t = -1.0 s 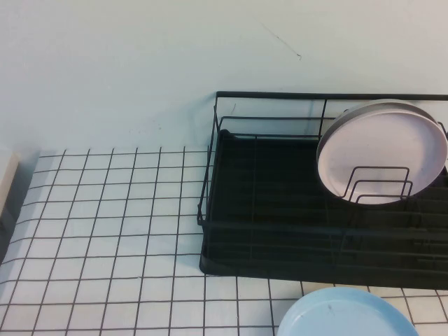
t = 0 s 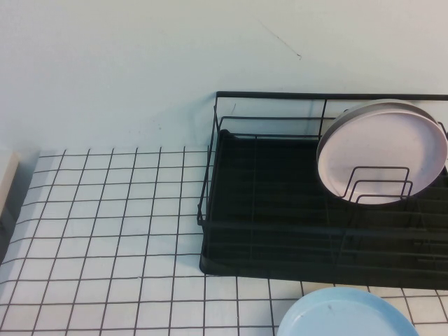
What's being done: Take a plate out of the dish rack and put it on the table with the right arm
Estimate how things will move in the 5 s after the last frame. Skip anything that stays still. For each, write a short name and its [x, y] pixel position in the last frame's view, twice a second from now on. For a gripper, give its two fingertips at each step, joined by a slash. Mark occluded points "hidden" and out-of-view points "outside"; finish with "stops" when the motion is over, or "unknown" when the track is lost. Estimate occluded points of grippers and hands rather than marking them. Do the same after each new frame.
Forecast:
right gripper: outside outside outside outside outside outside outside outside outside [434, 137]/[441, 134] [419, 133]/[425, 133]

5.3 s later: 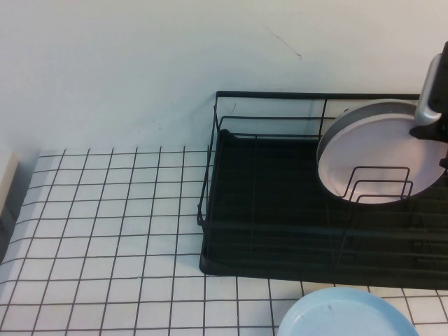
pale pink plate: [384, 159] [402, 185] [407, 230] [363, 327] [351, 334] stops
right gripper: [410, 132]/[416, 133] outside outside [422, 326]/[426, 334] [418, 318]/[426, 335] outside outside outside outside outside outside

